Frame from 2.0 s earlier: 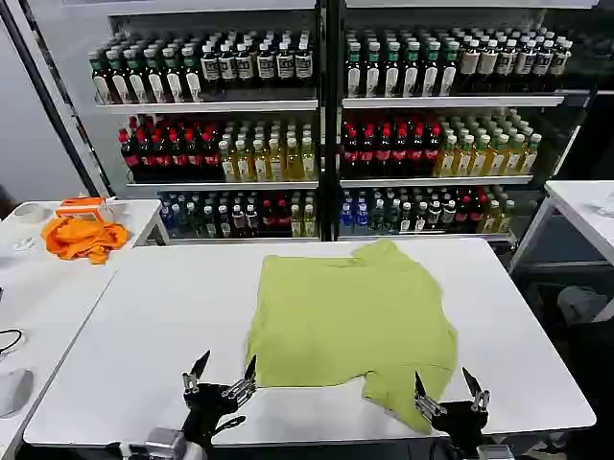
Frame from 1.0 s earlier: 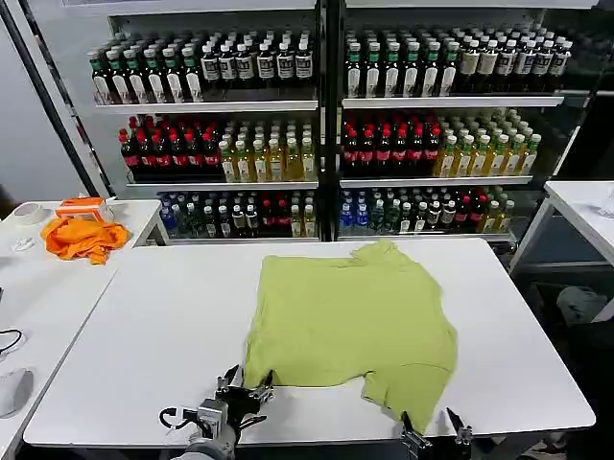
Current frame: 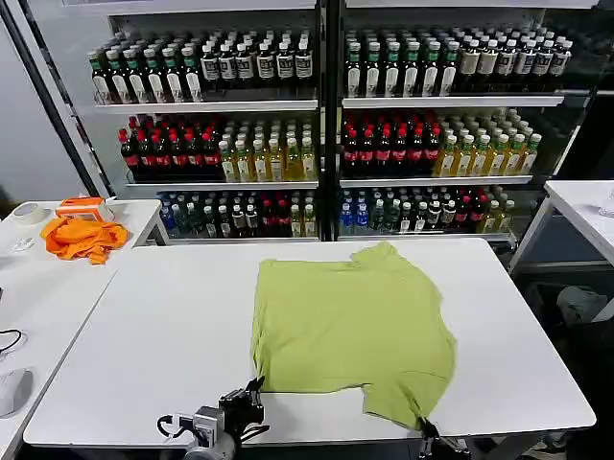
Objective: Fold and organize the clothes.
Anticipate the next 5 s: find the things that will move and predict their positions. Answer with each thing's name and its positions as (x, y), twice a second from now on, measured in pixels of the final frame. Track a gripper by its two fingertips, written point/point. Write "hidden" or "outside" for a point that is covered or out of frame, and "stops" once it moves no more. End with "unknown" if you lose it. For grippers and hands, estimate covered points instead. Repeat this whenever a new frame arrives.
lime green T-shirt: (353, 330) (350, 336) (348, 327) (346, 319) (345, 316) (346, 317) (346, 318) (347, 318) (346, 328) (345, 344) (343, 358)
robot's left gripper: (261, 378)/(263, 379) (249, 373)/(251, 373) (249, 362)/(251, 363) (255, 346)/(257, 346) (252, 328)/(267, 333) (241, 325)/(272, 333) (248, 339)/(265, 343) (257, 342)/(257, 342) (258, 345)/(259, 345) (255, 369)/(256, 369) (226, 401)/(263, 409)
robot's right gripper: (424, 417)/(424, 417) (449, 395)/(449, 395) (447, 358)/(447, 358) (443, 335)/(443, 335) (437, 330)/(437, 330) (420, 340)/(453, 328) (437, 357)/(472, 350) (440, 377)/(440, 377) (441, 382)/(441, 382) (453, 389)/(453, 389) (437, 399)/(474, 390)

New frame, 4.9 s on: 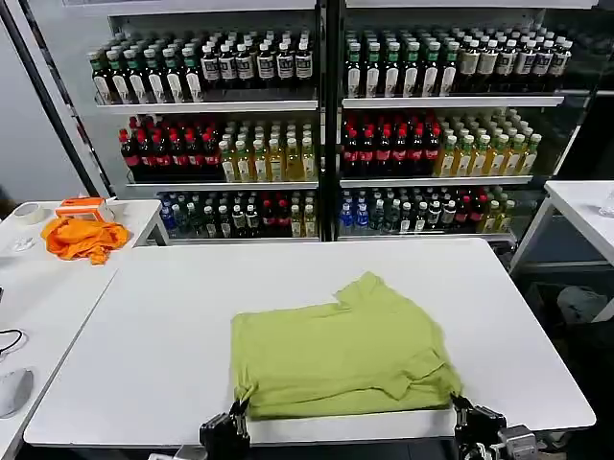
lime green T-shirt: (343, 357) (343, 358) (343, 359) (342, 360) (343, 361) (343, 361) (343, 361) (345, 358) (352, 357) (353, 365) (350, 376)
robot's left gripper: (228, 397)/(265, 404) (207, 383)/(244, 390) (206, 333)/(239, 339) (221, 310)/(251, 313) (223, 313)/(253, 315) (239, 325)/(240, 325) (243, 324)/(244, 324) (244, 313)/(245, 313) (241, 321)/(242, 321) (242, 336)/(243, 336) (226, 342)/(257, 349)
robot's right gripper: (436, 402)/(472, 393) (440, 372)/(477, 363) (412, 312)/(445, 307) (378, 286)/(407, 281) (360, 288)/(386, 283) (365, 288)/(365, 288) (367, 289)/(367, 289) (381, 277)/(381, 277) (407, 280)/(407, 280) (420, 305)/(420, 305) (416, 340)/(439, 338)

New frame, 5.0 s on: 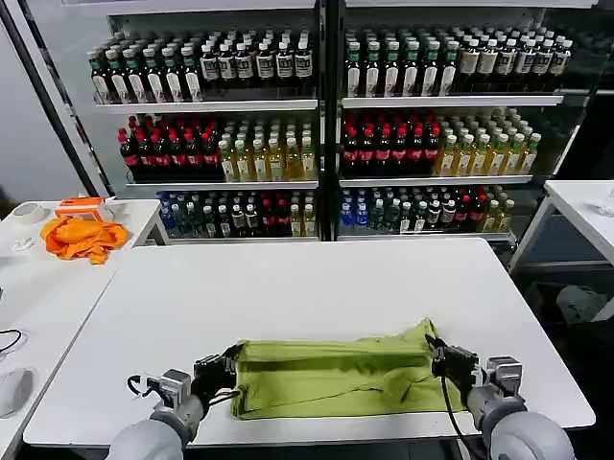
lime green T-shirt: (350, 376) (349, 376) (348, 377) (349, 377) (349, 375) (318, 369) (272, 362) (300, 365) (310, 367) stops
robot's left gripper: (226, 342)/(257, 349) (223, 342)/(255, 350) (234, 365)/(267, 366) (256, 375)/(260, 374) (259, 374)/(259, 374) (229, 354)/(230, 354) (179, 324)/(180, 324) (251, 331)/(252, 331) (308, 338)/(313, 336) (325, 348)/(353, 342) (270, 346)/(298, 338)
robot's right gripper: (416, 340)/(439, 338) (412, 354)/(446, 351) (421, 369)/(456, 367) (424, 373)/(461, 373) (426, 376)/(463, 376) (426, 374)/(463, 374) (426, 374)/(463, 374) (427, 376)/(465, 376) (428, 378)/(466, 378) (426, 376)/(464, 376) (422, 374)/(460, 373)

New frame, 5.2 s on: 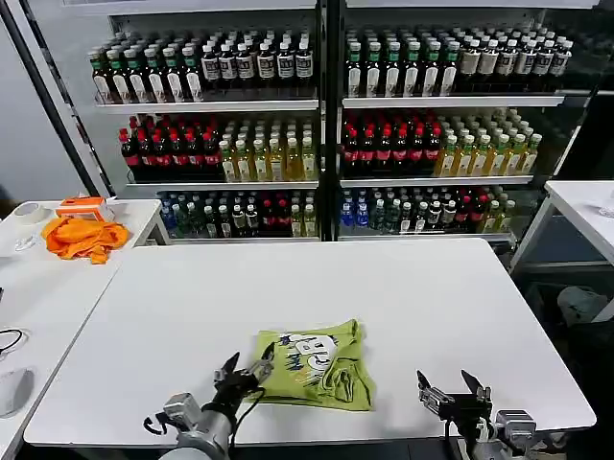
lime green T-shirt: (312, 367) (312, 367) (312, 367) (313, 367) (277, 359) (163, 334) (176, 337) (235, 340) (295, 332) (306, 334) (306, 334)
robot's left gripper: (244, 352)/(272, 343) (249, 355)/(277, 347) (264, 353)/(278, 348) (269, 350)/(270, 350) (250, 340)/(250, 340) (136, 301)/(136, 300) (179, 306)/(180, 306) (275, 321)/(275, 322) (327, 309)/(360, 318) (337, 294)/(371, 298) (240, 312)/(274, 307)
robot's right gripper: (420, 373)/(457, 373) (425, 374)/(462, 374) (427, 375)/(465, 375) (428, 376)/(466, 377) (429, 375)/(467, 376) (421, 368)/(459, 369) (427, 368)/(465, 369) (436, 370)/(474, 371) (439, 364)/(477, 366) (424, 356)/(460, 358) (370, 331)/(401, 334)

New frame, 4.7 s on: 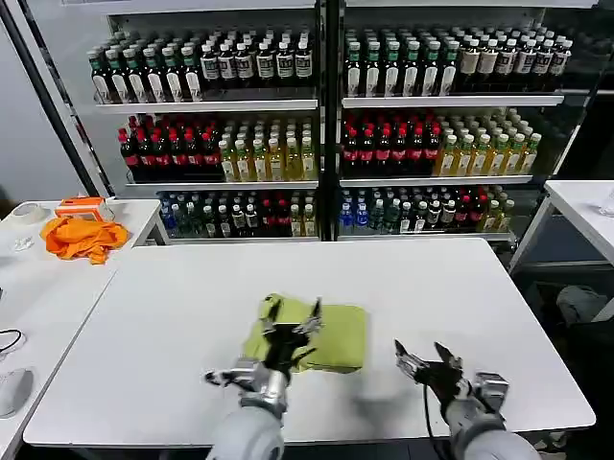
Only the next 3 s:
lime green T-shirt: (306, 334) (306, 334) (304, 334) (317, 330) (337, 321) stops
robot's left gripper: (297, 297)/(330, 297) (216, 321)/(251, 314) (200, 332)/(235, 324) (194, 335)/(229, 327) (198, 334)/(234, 327) (206, 327)/(244, 324) (214, 323)/(253, 325)
robot's right gripper: (404, 346)/(438, 348) (353, 324)/(381, 327) (354, 320)/(354, 320) (359, 309)/(359, 309) (364, 293)/(391, 294) (388, 286)/(420, 284) (429, 314)/(469, 312)

